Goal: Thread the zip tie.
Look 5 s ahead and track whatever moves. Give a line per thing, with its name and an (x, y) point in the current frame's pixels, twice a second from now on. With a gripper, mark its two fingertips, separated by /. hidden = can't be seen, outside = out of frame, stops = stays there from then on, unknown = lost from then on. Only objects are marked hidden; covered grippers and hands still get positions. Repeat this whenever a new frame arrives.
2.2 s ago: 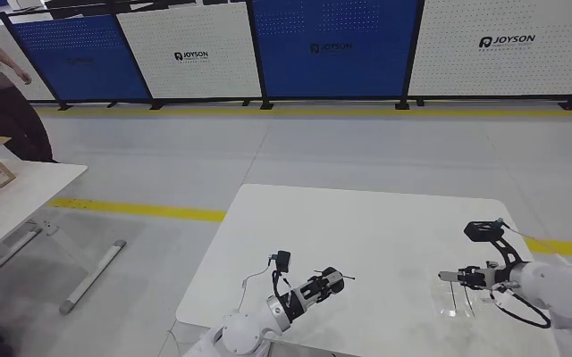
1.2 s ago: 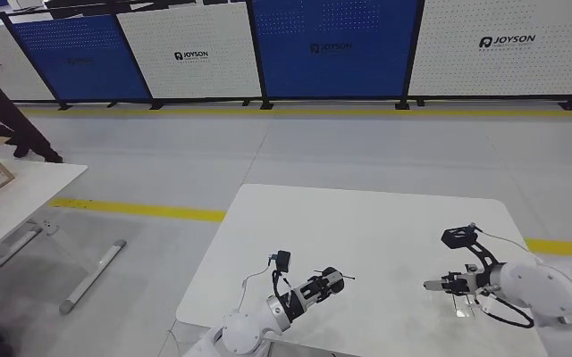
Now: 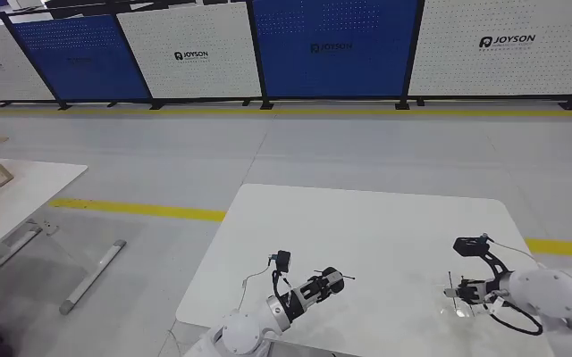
black zip tie: (453, 292) (453, 292) (453, 292) (453, 292) (450, 290) (450, 285) (452, 278) (452, 278) (450, 283) (455, 278) (478, 273)
robot's right gripper: (443, 294)/(464, 293) (444, 293)/(459, 293) (444, 293)/(459, 295) (441, 294)/(456, 295) (447, 294)/(448, 295) (451, 284)/(451, 284) (448, 283)/(449, 283) (455, 268)/(455, 268) (443, 282)/(443, 282) (465, 270)/(465, 270) (456, 269)/(456, 269)

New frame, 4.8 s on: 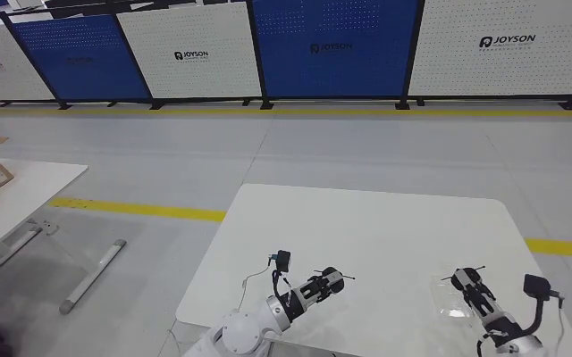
black zip tie: (335, 275) (335, 275) (335, 275) (335, 275) (335, 275) (344, 281) (360, 288) (361, 278) (359, 270) (363, 275) (369, 279)
black zip tie: (463, 273) (501, 273) (525, 276) (518, 275) (507, 269) (506, 268) (506, 268) (504, 267) (483, 268) (452, 270) (440, 275)
robot's left gripper: (342, 271)/(343, 271) (342, 271)/(343, 271) (342, 271)/(343, 271) (342, 271)/(343, 271) (342, 271)/(343, 271) (349, 274)/(349, 274) (373, 289)/(373, 289) (369, 271)/(369, 271) (367, 266)/(367, 266) (374, 276)/(375, 276) (378, 278)/(378, 278)
robot's right gripper: (456, 269)/(456, 269) (462, 264)/(463, 264) (517, 269)/(517, 269) (506, 269)/(506, 269) (495, 263)/(495, 263) (497, 263)/(497, 263) (497, 263)/(497, 263) (497, 263)/(497, 263) (463, 265)/(463, 265) (445, 265)/(445, 265) (433, 270)/(433, 270)

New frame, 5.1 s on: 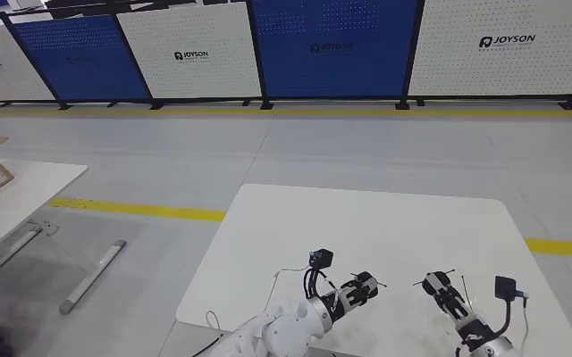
black zip tie: (433, 278) (431, 279) (430, 282) (430, 287) (430, 291) (416, 293) (414, 288) (409, 285) (409, 284) (407, 283) (404, 281)
robot's right gripper: (426, 273)/(426, 273) (423, 276)/(423, 276) (421, 275)/(422, 275) (423, 285)/(423, 285) (423, 285)/(423, 285) (408, 288)/(408, 288) (406, 283)/(406, 283) (403, 280)/(403, 280) (405, 278)/(405, 278) (401, 279)/(401, 279) (398, 276)/(398, 276)

